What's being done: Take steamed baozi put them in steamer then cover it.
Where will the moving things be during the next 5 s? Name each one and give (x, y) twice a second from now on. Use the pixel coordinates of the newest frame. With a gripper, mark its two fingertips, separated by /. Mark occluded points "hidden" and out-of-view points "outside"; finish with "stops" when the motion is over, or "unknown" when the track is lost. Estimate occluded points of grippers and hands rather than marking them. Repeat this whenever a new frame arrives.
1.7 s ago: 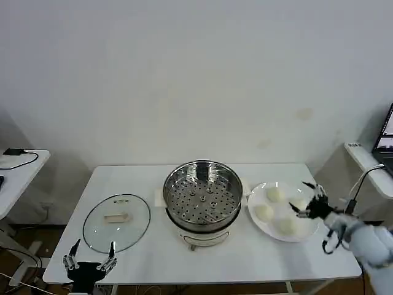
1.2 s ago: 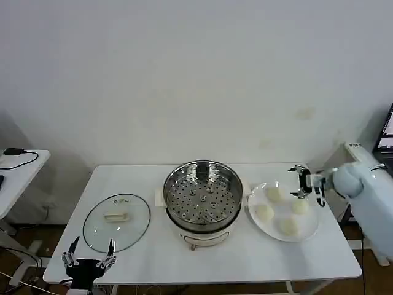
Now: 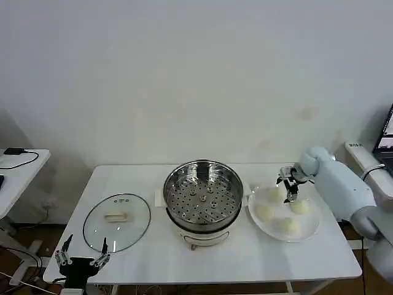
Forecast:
white baozi: (274, 194) (274, 194) (275, 193) (278, 171) (250, 149) (213, 156) (200, 173) (200, 178) stops
robot's left gripper: (77, 231)/(106, 233) (77, 230)/(107, 233) (79, 230)/(108, 232) (85, 229)/(113, 232) (84, 228)/(112, 231) (79, 227)/(108, 230) (77, 227)/(106, 229) (76, 228)/(105, 230) (77, 227)/(106, 229) (82, 225)/(111, 228) (89, 221)/(117, 226)
robot's right gripper: (280, 203)/(274, 187) (277, 203)/(273, 190) (279, 197)/(275, 186) (274, 171)/(269, 158) (241, 152)/(234, 140) (211, 172)/(199, 163) (207, 180)/(194, 175) (206, 183)/(193, 179) (207, 183)/(189, 178) (225, 167)/(208, 156) (279, 186)/(267, 168)

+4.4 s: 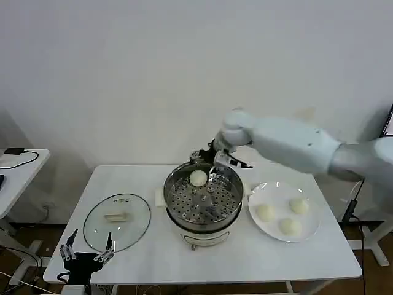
white baozi: (264, 213) (264, 213) (264, 213) (264, 213) (264, 213) (264, 212) (266, 207) (259, 182) (241, 162) (205, 178) (187, 190)
robot's left gripper: (82, 226)/(111, 228) (89, 222)/(117, 227) (83, 218)/(112, 223) (77, 218)/(106, 222) (77, 218)/(105, 223) (77, 218)/(106, 223) (78, 216)/(107, 220) (82, 213)/(111, 218) (76, 210)/(106, 215) (71, 209)/(101, 213) (70, 208)/(100, 213)
robot's right gripper: (215, 171)/(198, 161) (274, 178)/(260, 161) (288, 211)/(278, 192) (276, 221)/(268, 203) (268, 223)/(261, 206) (265, 221)/(260, 208) (270, 213)/(265, 199) (269, 181)/(265, 166) (230, 174)/(226, 158) (197, 194)/(194, 178) (183, 202)/(181, 187)

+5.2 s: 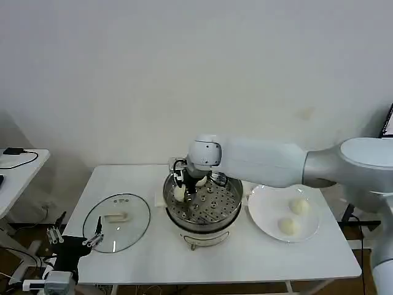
white baozi: (289, 226) (289, 226) (289, 226) (289, 226) (289, 226) (289, 226) (289, 226) (289, 226) (289, 226) (281, 211) (267, 186)
robot's left gripper: (70, 208)/(101, 212) (71, 208)/(101, 212) (76, 209)/(106, 214) (84, 208)/(113, 214) (87, 212)/(115, 218) (84, 215)/(113, 221) (82, 216)/(110, 221) stops
robot's right gripper: (181, 203)/(179, 187) (180, 204)/(177, 185) (205, 193)/(200, 173) (269, 190)/(262, 169) (300, 212)/(290, 192) (303, 229)/(292, 210) (298, 236)/(289, 217) (294, 237)/(286, 218) (291, 235)/(286, 222) (294, 231)/(289, 218) (290, 194)/(286, 181)

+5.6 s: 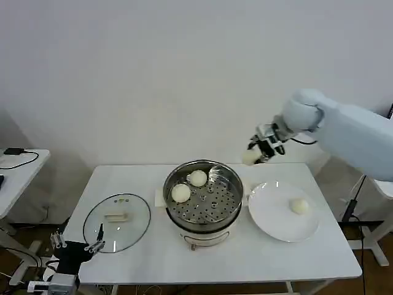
white baozi: (251, 157) (227, 178) (202, 200) (201, 208) stops
robot's left gripper: (74, 214)/(103, 220) (65, 218)/(95, 223) (62, 218)/(92, 223) (61, 219)/(92, 223) (62, 218)/(93, 222) (65, 215)/(95, 220) (74, 208)/(103, 214) (85, 205)/(112, 212) (84, 207)/(111, 214) (81, 210)/(108, 217) (79, 211)/(107, 218)
robot's right gripper: (246, 166)/(240, 154) (214, 190)/(204, 180) (208, 209)/(195, 201) (205, 217)/(192, 210) (211, 216)/(192, 205) (214, 201)/(197, 187) (260, 183)/(247, 165) (309, 205)/(299, 186) (317, 213)/(310, 194) (305, 211)/(300, 193) (299, 215)/(295, 198)

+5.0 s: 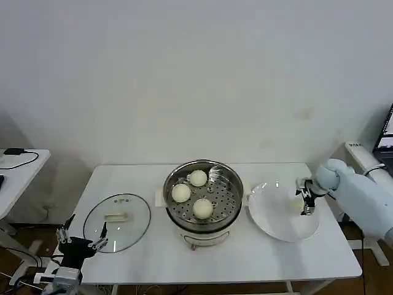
white baozi: (299, 206) (299, 201) (300, 196) (294, 188) (260, 165) (225, 171) (217, 181) (217, 188) stops
robot's right gripper: (299, 215)/(295, 198) (298, 214)/(295, 199) (300, 212)/(297, 200) (296, 192)/(293, 180) (258, 170)/(255, 156) (220, 181)/(217, 166) (217, 191)/(215, 177) (217, 196)/(214, 183) (216, 200)/(213, 181) (217, 192)/(215, 172) (217, 181)/(219, 158)

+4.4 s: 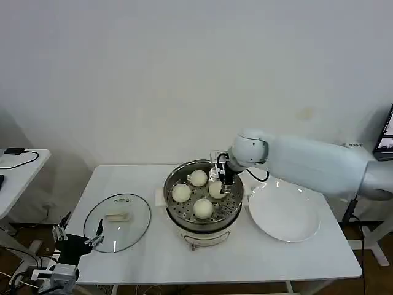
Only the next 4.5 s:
robot's left gripper: (75, 209)/(103, 215) (81, 210)/(108, 216) (86, 209)/(113, 215) (85, 213)/(112, 218) (97, 216)/(117, 227) (108, 212)/(118, 225) (108, 206)/(114, 220) (109, 204)/(115, 217) (111, 200)/(116, 214) (116, 204)/(116, 204)
robot's right gripper: (217, 193)/(215, 173) (218, 187)/(219, 165) (214, 157)/(226, 136) (276, 170)/(299, 159) (299, 202)/(324, 197) (305, 215)/(329, 211) (302, 220)/(327, 216) (298, 220)/(322, 216) (298, 222)/(322, 218) (300, 223)/(324, 220)

